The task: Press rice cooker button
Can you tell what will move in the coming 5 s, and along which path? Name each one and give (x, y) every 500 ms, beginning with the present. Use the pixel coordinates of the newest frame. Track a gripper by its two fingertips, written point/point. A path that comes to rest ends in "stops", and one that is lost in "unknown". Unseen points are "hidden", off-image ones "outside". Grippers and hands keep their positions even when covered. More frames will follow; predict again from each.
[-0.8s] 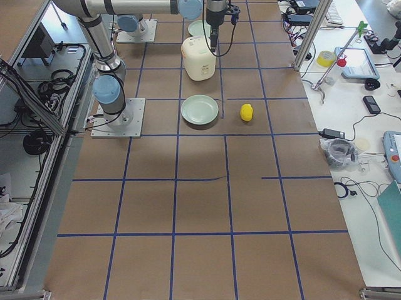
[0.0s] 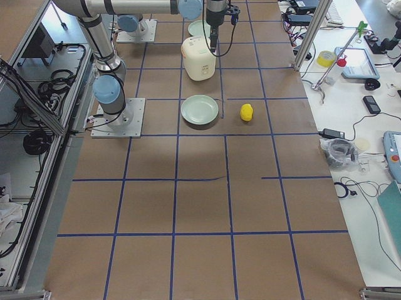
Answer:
black robot gripper: (213, 52)/(214, 51) (213, 51)/(213, 50) (213, 50)/(213, 49) (212, 48)/(212, 47) (210, 44)/(211, 44) (208, 44)/(209, 43) (205, 44)/(206, 43) (204, 45)/(205, 45) (203, 47)/(204, 47) (202, 49)/(204, 49) (202, 51)/(203, 51)

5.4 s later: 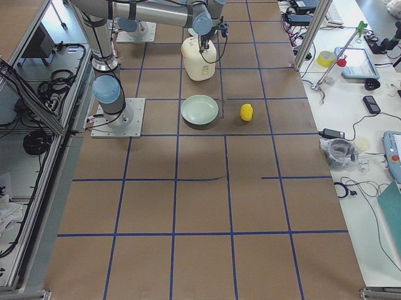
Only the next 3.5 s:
cream rice cooker lid: (198, 46) (196, 37) (194, 28) (194, 24) stops
black robot gripper: (201, 52)/(203, 52) (207, 45)/(209, 45) (214, 37)/(215, 37) (218, 36)/(220, 36) (221, 42)/(223, 41) (224, 48)/(225, 47) (226, 53)/(226, 52) (224, 55)/(225, 53)

